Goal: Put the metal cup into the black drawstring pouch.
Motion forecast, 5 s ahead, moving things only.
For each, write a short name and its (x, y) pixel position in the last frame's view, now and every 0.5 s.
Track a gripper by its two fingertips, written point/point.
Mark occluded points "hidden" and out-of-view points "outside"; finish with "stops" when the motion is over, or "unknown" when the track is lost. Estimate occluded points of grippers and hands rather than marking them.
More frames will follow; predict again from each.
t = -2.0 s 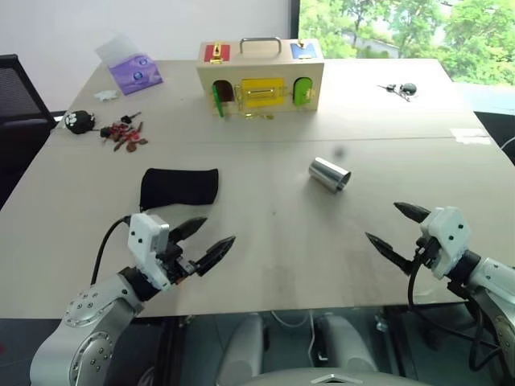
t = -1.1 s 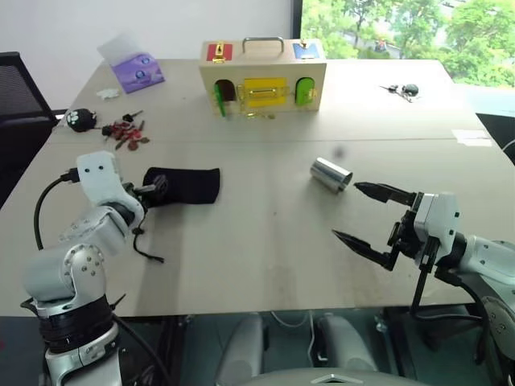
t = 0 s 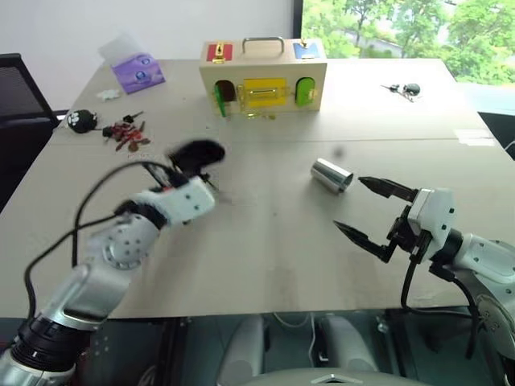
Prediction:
black drawstring pouch: (196, 158) (204, 171) (204, 171) (204, 171) (204, 171) (204, 171) (205, 174) (209, 181) (210, 187) (207, 186) (228, 181)
metal cup: (331, 175) (331, 175) (331, 175) (331, 175) (331, 175) (331, 175) (331, 175) (331, 175) (331, 175) (324, 179) (309, 195)
left gripper: (190, 164)/(196, 170) (218, 193)/(234, 209) (207, 182)/(230, 201) (172, 172)/(204, 196) (183, 172)/(210, 193) (200, 170)/(220, 185) (205, 171)/(219, 185) (211, 187)/(216, 193) (213, 194)/(216, 199) (204, 186)/(207, 191) (223, 177)/(225, 183)
right gripper: (358, 178)/(333, 221) (358, 181)/(331, 223) (350, 182)/(324, 225) (342, 184)/(319, 228) (343, 185)/(321, 229) (346, 182)/(323, 226) (349, 181)/(326, 222) (355, 178)/(333, 214) (362, 154)/(344, 185) (328, 166)/(329, 183) (317, 181)/(319, 193)

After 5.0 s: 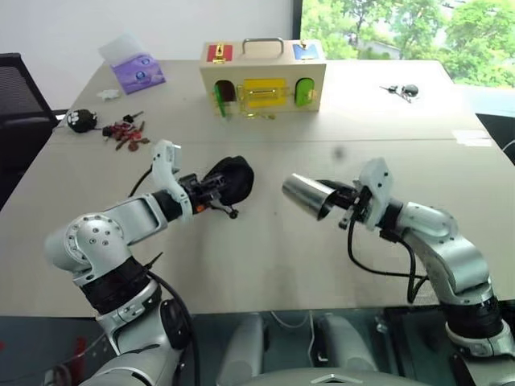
black drawstring pouch: (228, 181) (236, 186) (235, 188) (233, 188) (233, 180) (229, 171) (216, 166) (198, 137) (198, 133) (187, 136) (169, 141)
metal cup: (309, 195) (280, 196) (262, 196) (241, 191) (239, 179) (240, 172) (236, 167) (217, 139) (219, 135) (210, 136) (193, 139)
left gripper: (223, 177)/(225, 183) (242, 183)/(245, 189) (255, 186)/(257, 192) (261, 185)/(262, 191) (259, 183)/(262, 189) (257, 169)/(260, 175) (231, 149)/(234, 154) (210, 117)/(213, 121) (213, 110)/(216, 114) (198, 111)/(202, 115) (180, 116)/(184, 120)
right gripper: (317, 181)/(319, 193) (288, 182)/(289, 194) (269, 184)/(269, 195) (246, 178)/(245, 188) (243, 166)/(241, 177) (245, 161)/(244, 171) (272, 143)/(254, 174) (264, 169)/(245, 196) (241, 166)/(218, 186) (255, 154)/(243, 168) (272, 135)/(271, 143)

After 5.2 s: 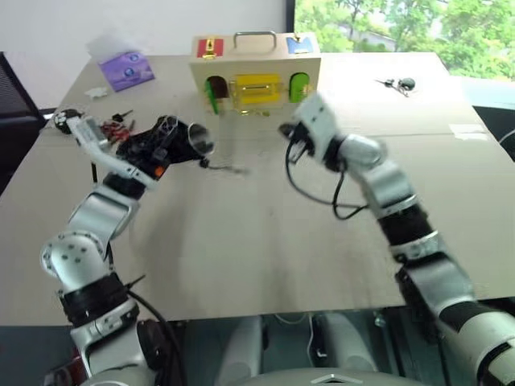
black drawstring pouch: (162, 143) (191, 180) (207, 187) (188, 147) (186, 139) (181, 139) (184, 139) (181, 136) (180, 133) (195, 120) (227, 116)
metal cup: (187, 141) (212, 178) (232, 191) (215, 152) (211, 143) (206, 143) (209, 139) (207, 139) (205, 134) (218, 122) (247, 120)
left gripper: (172, 117)/(176, 121) (205, 155)/(208, 160) (238, 175)/(241, 181) (213, 116)/(215, 121) (207, 98)/(210, 102) (203, 100)/(205, 104) (202, 101)/(204, 105) (196, 93)/(198, 97) (191, 86)/(194, 90) (203, 69)/(206, 73) (240, 65)/(243, 69)
right gripper: (279, 128)/(282, 133) (274, 0)/(278, 5) (298, 10)/(303, 14) (301, 131)/(296, 137) (258, 181)/(245, 194) (244, 171)/(225, 188) (235, 150)/(219, 161) (236, 161)/(216, 177) (241, 170)/(220, 190) (229, 161)/(209, 187) (258, 169)/(237, 194)

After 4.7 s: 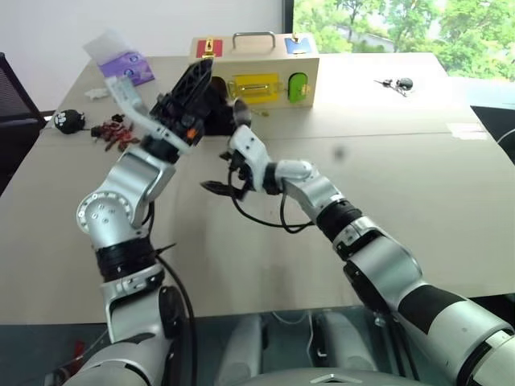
black drawstring pouch: (203, 111) (243, 120) (255, 125) (260, 132) (271, 157) (298, 152) (312, 156) (312, 165) stops
metal cup: (224, 113) (262, 124) (275, 131) (277, 132) hidden hidden hidden hidden hidden hidden hidden
left gripper: (209, 58)/(212, 62) (261, 70)/(264, 74) (281, 81)/(283, 85) (274, 84)/(277, 88) (253, 99)/(257, 103) (253, 119)/(256, 122) (280, 112)/(297, 128) (313, 115)/(330, 130) (326, 119)/(332, 127) (327, 115)/(331, 121) (330, 126)/(333, 131)
right gripper: (220, 155)/(200, 184) (283, 179)/(261, 200) (306, 170)/(278, 180) (291, 150)/(272, 160) (316, 142)/(310, 148) (327, 93)/(327, 98) (320, 84)/(320, 91) (314, 97)/(313, 105) (308, 96)/(308, 104) (312, 95)/(312, 102) (316, 94)/(316, 101)

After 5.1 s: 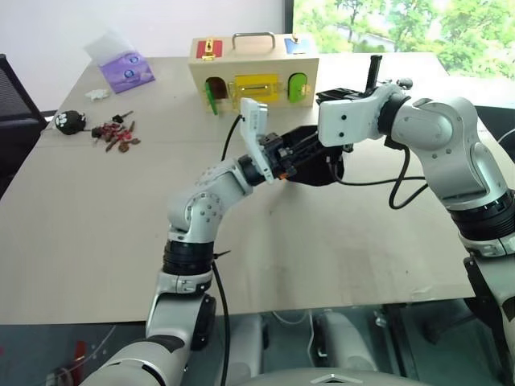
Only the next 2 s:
black drawstring pouch: (312, 163) (308, 165) (304, 168) (297, 170) (286, 170)
left gripper: (331, 129)/(334, 134) (329, 138)/(332, 144) (327, 150)/(329, 157) (307, 153)/(316, 162) (273, 141)/(298, 157)
right gripper: (316, 94)/(316, 101) (324, 89)/(324, 95) (333, 82)/(333, 88) (368, 96)/(360, 108) (395, 157)/(368, 185)

